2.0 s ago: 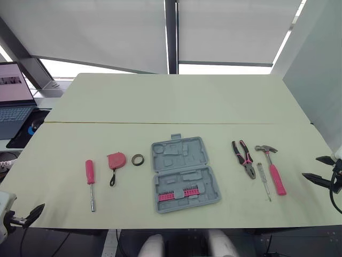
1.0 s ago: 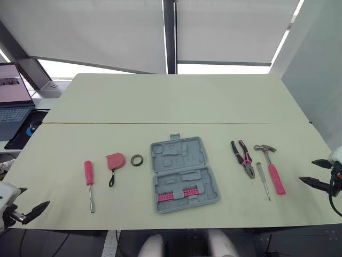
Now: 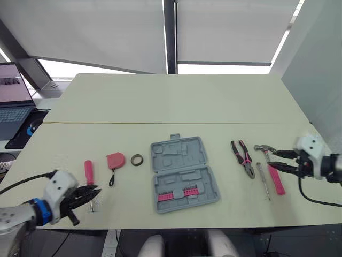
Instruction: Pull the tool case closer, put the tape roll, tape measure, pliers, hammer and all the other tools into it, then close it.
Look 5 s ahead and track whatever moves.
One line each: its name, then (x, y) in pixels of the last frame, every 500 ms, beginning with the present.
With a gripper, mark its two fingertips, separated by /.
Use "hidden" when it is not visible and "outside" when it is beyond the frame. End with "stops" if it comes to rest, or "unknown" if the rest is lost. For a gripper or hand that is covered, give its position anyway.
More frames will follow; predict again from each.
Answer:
grey tool case: (184, 175) (184, 175) (185, 174) (187, 176) (189, 183) (189, 194) (187, 199) (188, 202) stops
left gripper: (101, 190)/(98, 185) (137, 178)/(136, 176) (155, 173)/(154, 172) (159, 174)/(159, 173) (163, 180)/(162, 178) (162, 189)/(162, 188) (160, 195)/(160, 193) (160, 197)/(159, 195) (149, 189)/(148, 188) (118, 189)/(110, 185) (77, 198)/(58, 190)
right gripper: (267, 163)/(272, 153) (232, 162)/(233, 160) (212, 163)/(214, 162) (209, 168)/(210, 167) (214, 179)/(215, 178) (215, 190)/(216, 189) (214, 195)/(215, 194) (214, 197)/(215, 196) (226, 191)/(227, 189) (249, 186)/(254, 179) (274, 185)/(285, 169)

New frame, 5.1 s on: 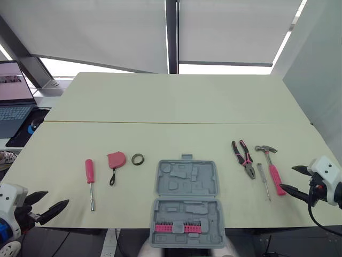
black tape roll: (137, 160) (137, 160) (137, 160) (137, 160) (137, 160) (137, 160) (145, 161) (158, 164) (166, 165) stops
left gripper: (69, 200)/(48, 191) (68, 198)/(47, 188) (91, 190)/(76, 173) (122, 179)/(115, 160) (136, 176)/(133, 158) (140, 173)/(138, 159) (148, 171)/(147, 162) (161, 171)/(160, 166) (170, 170)/(168, 167) (171, 169)/(169, 165) (172, 169)/(170, 161)
right gripper: (279, 185)/(292, 168) (264, 176)/(274, 158) (232, 176)/(237, 153) (211, 181)/(213, 154) (205, 184)/(209, 157) (203, 185)/(207, 159) (203, 187)/(207, 161) (205, 188)/(209, 162) (206, 190)/(211, 164) stops

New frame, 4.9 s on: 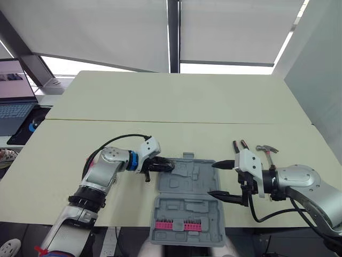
left gripper: (173, 169)/(171, 162) (170, 168)/(168, 160) (168, 165)/(165, 157) (165, 157)/(162, 149) (161, 149)/(159, 142) (115, 169)/(105, 163) (57, 197)/(38, 190) (84, 183)/(62, 180) (110, 170)/(86, 170) (113, 170)/(96, 170) (115, 169)/(106, 169)
right gripper: (207, 192)/(211, 166) (207, 191)/(211, 165) (207, 190)/(212, 164) (207, 188)/(212, 162) (208, 186)/(213, 159) (238, 182)/(247, 160) (275, 179)/(289, 162) (246, 177)/(253, 155) (216, 176)/(218, 148) (213, 177)/(214, 149) (210, 178)/(210, 151)

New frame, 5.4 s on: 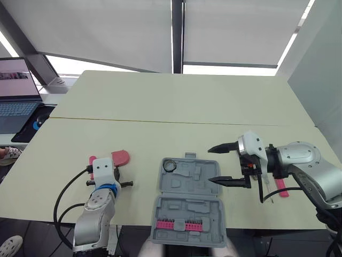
pink tape measure: (116, 161) (119, 171) (121, 180) (122, 188) (120, 193) (120, 193) (120, 193) (120, 193) (121, 193) (123, 188) (161, 170)
left gripper: (118, 169)/(114, 169) (118, 179)/(115, 179) (118, 189)/(115, 189) (118, 199)/(116, 198) (115, 203)/(113, 203) (116, 211)/(109, 199) (112, 210)/(111, 185) (116, 206)/(116, 181) (121, 203)/(120, 181) (125, 197)/(123, 177) (161, 181)/(162, 157)
right gripper: (208, 179)/(207, 152) (207, 185)/(205, 156) (205, 190)/(203, 160) (204, 194)/(201, 163) (203, 193)/(200, 162) (202, 195)/(199, 163) (200, 197)/(198, 165) (200, 197)/(198, 166) (201, 199)/(199, 167) (200, 193)/(201, 163) (167, 181)/(178, 173)

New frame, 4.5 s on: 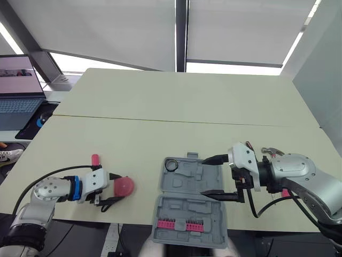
pink tape measure: (123, 188) (161, 170) (161, 174) (165, 170) (192, 182) (219, 194) (241, 203) stops
left gripper: (125, 197)/(123, 177) (161, 181)/(162, 157) (162, 185)/(163, 161) (166, 182)/(166, 157) (166, 196)/(169, 167) (167, 211)/(172, 177) (169, 223)/(175, 186) (173, 224)/(177, 187) (177, 225)/(179, 188) (181, 222)/(182, 185) (182, 225)/(185, 188)
right gripper: (200, 193)/(201, 163) (167, 181)/(178, 173) (158, 172)/(163, 173) (162, 170)/(166, 171) (190, 182)/(193, 182) (217, 193)/(220, 194) (240, 202)/(244, 202) (248, 200)/(251, 200) (251, 198)/(256, 188) (248, 213)/(246, 185) (243, 216)/(241, 190)

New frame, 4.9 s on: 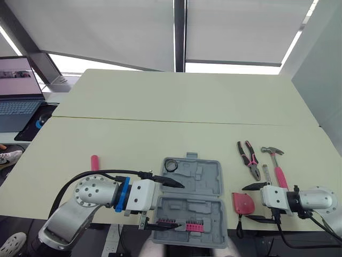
pink tape measure: (242, 205) (242, 205) (239, 184) (222, 171) (212, 170) (211, 171) (208, 170) (206, 167) stops
left gripper: (182, 225)/(185, 187) (180, 225)/(183, 188) (167, 204)/(168, 171) (168, 191)/(165, 162) (172, 190)/(169, 162) (177, 190)/(174, 162) (181, 192)/(179, 163) (181, 193)/(178, 163) (179, 191)/(176, 162) (178, 190)/(174, 161) (171, 185)/(166, 157)
right gripper: (244, 216)/(242, 189) (240, 215)/(239, 193) (238, 193)/(236, 171) (222, 179)/(220, 160) (213, 177)/(211, 161) (212, 178)/(210, 163) (210, 176)/(208, 161) (210, 173)/(207, 157) (210, 172)/(207, 156) (208, 170)/(207, 158) (209, 166)/(209, 156)

